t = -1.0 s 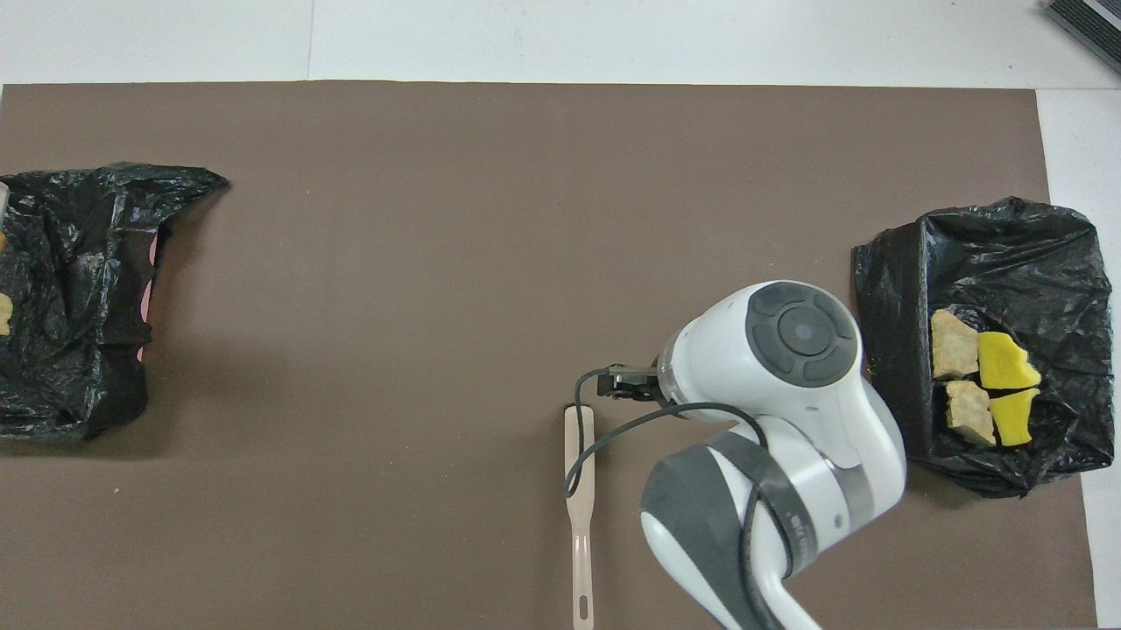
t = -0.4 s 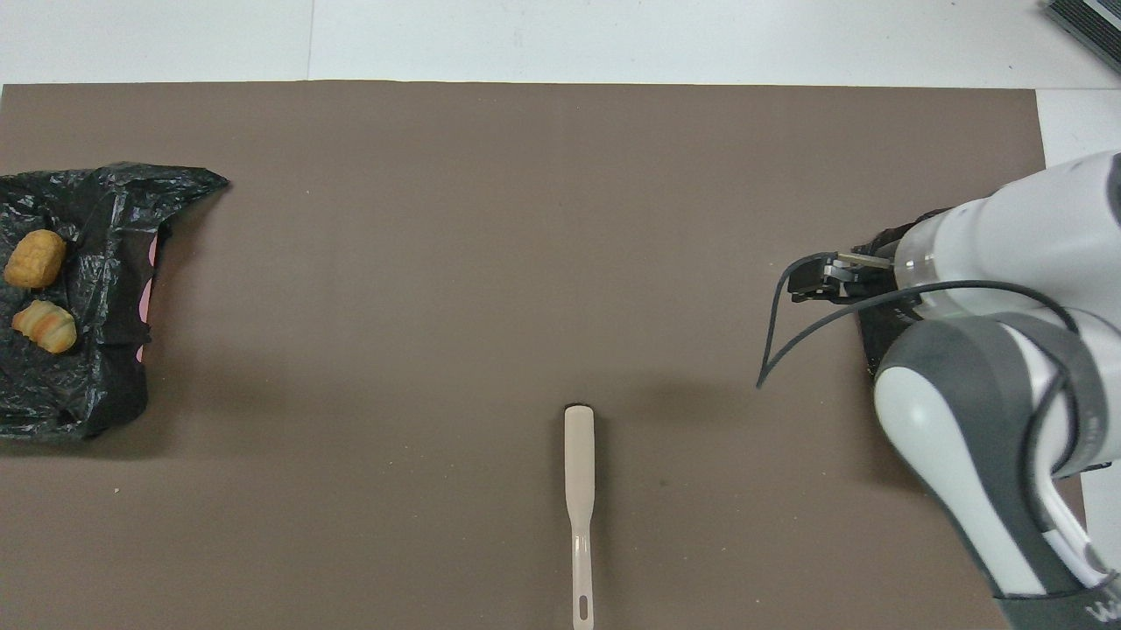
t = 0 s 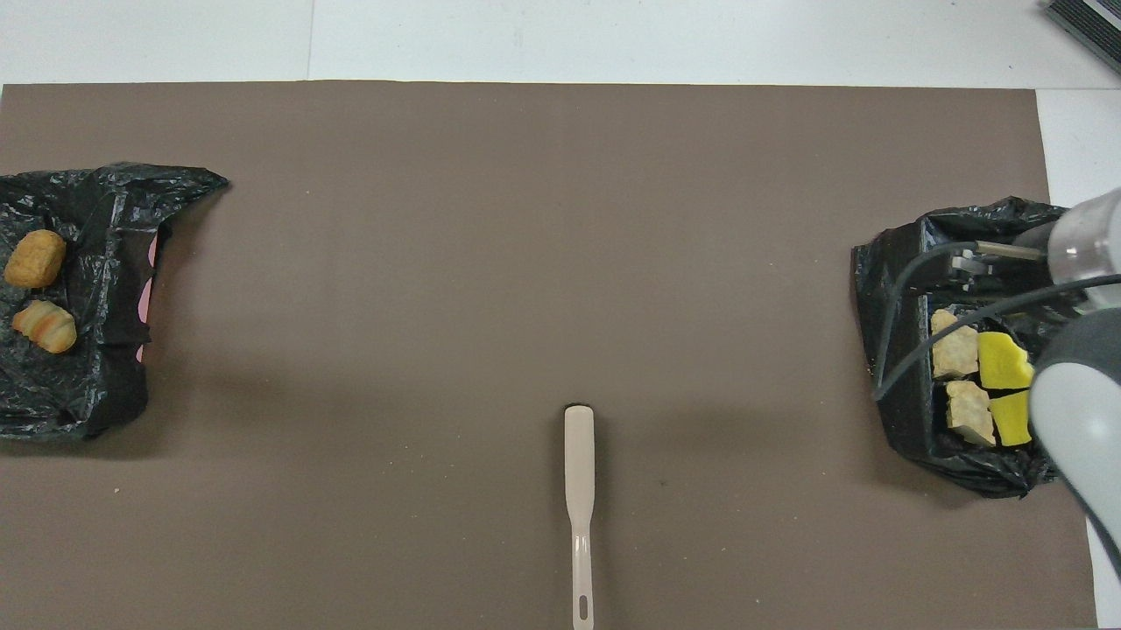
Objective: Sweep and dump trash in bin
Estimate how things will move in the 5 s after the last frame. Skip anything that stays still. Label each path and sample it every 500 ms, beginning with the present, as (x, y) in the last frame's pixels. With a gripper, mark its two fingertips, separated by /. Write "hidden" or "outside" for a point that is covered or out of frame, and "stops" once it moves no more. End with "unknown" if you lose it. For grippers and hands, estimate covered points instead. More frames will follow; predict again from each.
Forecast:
beige dustpan: hidden hidden (0, 266) (79, 290) (267, 298) (399, 293) (526, 286) (586, 287) (596, 300) stops
robot's left gripper: outside outside outside outside (132, 342)/(125, 314) (316, 384)/(297, 362) (491, 389)/(469, 377) (571, 384)/(549, 378) (598, 390)/(571, 385) (544, 313)/(477, 310) (410, 253)/(344, 245)
robot's right gripper: (1007, 303)/(916, 286) outside/(1035, 320) outside/(1031, 322) outside/(1031, 323) outside/(1034, 327) outside/(1031, 330) stops

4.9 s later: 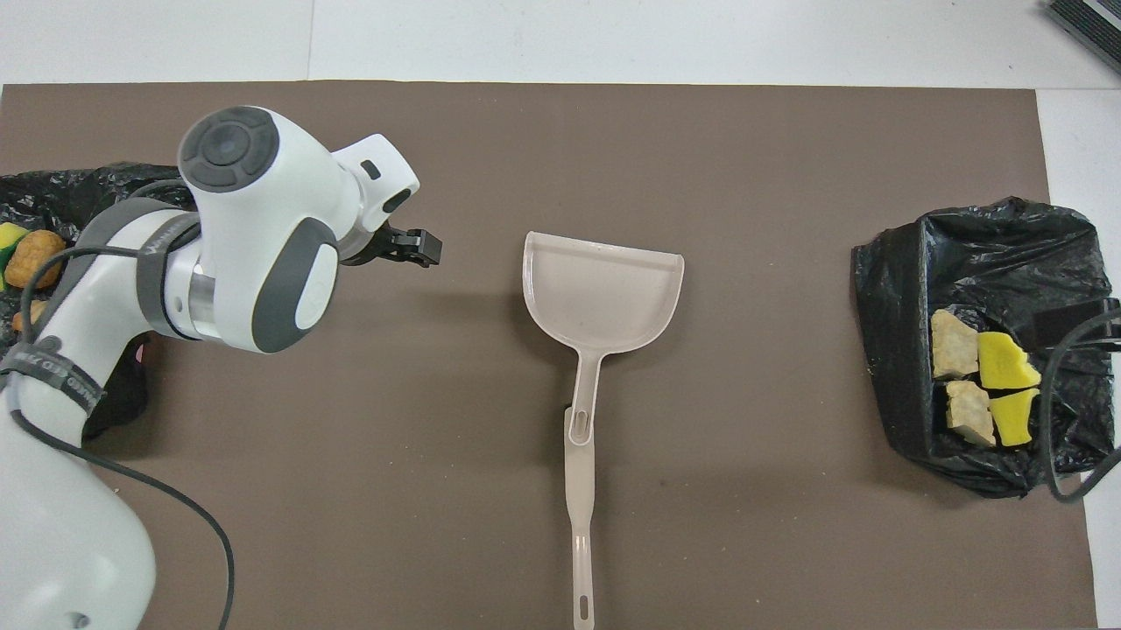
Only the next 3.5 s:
robot's left gripper: (425, 258)/(359, 251) (327, 238)/(260, 225) (215, 247)/(142, 239) (161, 270)/(82, 264) (112, 296)/(23, 294) (104, 323)/(12, 320) stops

